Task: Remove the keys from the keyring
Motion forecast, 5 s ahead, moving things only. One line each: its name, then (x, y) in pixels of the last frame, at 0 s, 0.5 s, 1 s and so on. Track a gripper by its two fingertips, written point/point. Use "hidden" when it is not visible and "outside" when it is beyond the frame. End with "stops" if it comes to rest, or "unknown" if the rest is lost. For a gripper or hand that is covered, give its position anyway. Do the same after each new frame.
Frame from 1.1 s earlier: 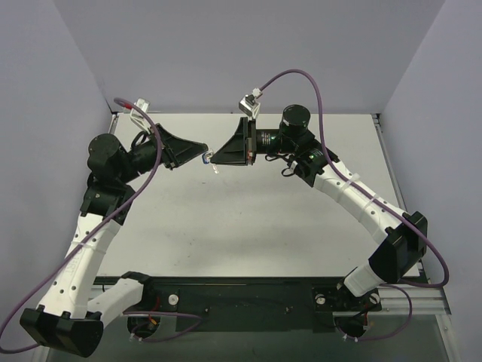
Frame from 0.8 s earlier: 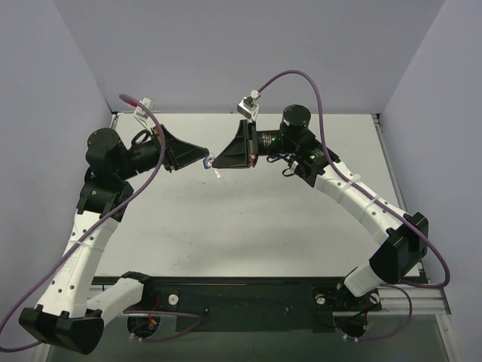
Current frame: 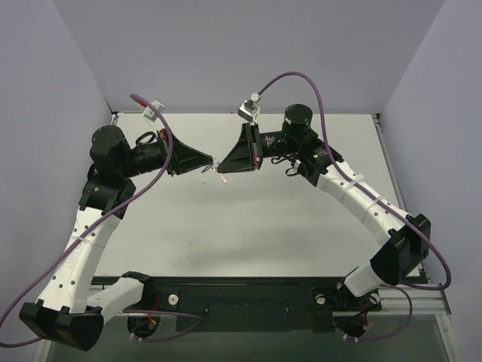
blue key tag with ring: (207, 168) (209, 171) (232, 193) (227, 190) (220, 186) (214, 186) (207, 188) (210, 179) (216, 180) (216, 189) (216, 191)
small silver key: (221, 176) (225, 177) (229, 166) (246, 168) (262, 170) (269, 175) (269, 182) (269, 177) stops
robot's left gripper: (212, 159)/(212, 159) (217, 164)/(217, 164) (224, 183)/(224, 183) (225, 187)/(225, 187) (218, 178)/(218, 178) (209, 179)/(209, 179) (205, 183)/(205, 183) (208, 173)/(208, 173) (215, 168)/(216, 167) (205, 153)/(223, 146) (172, 156)/(194, 151)
robot's right gripper: (218, 168)/(218, 169) (222, 171)/(223, 172) (225, 163)/(226, 164) (227, 159)/(228, 160) (261, 156)/(263, 156) (265, 179)/(267, 179) (254, 182)/(276, 183) (265, 176)/(292, 177) (277, 184)/(306, 186) (280, 183)/(310, 186) (279, 168)/(306, 171)

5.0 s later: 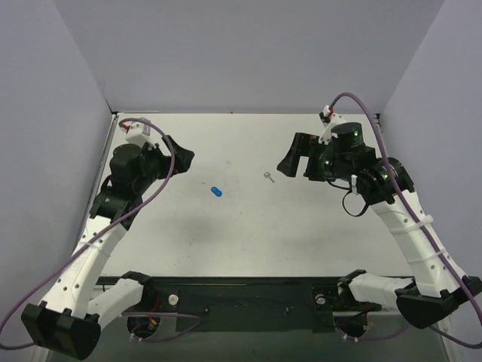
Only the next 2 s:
robot's left gripper: (170, 157)/(192, 152) (138, 182)/(164, 176) (126, 202)/(151, 194) (124, 210)/(147, 199) (130, 193)/(152, 184)
robot's right gripper: (279, 167)/(306, 170) (293, 169)/(320, 174) (308, 183)/(332, 191) (309, 188)/(335, 191) (318, 187)/(346, 197)

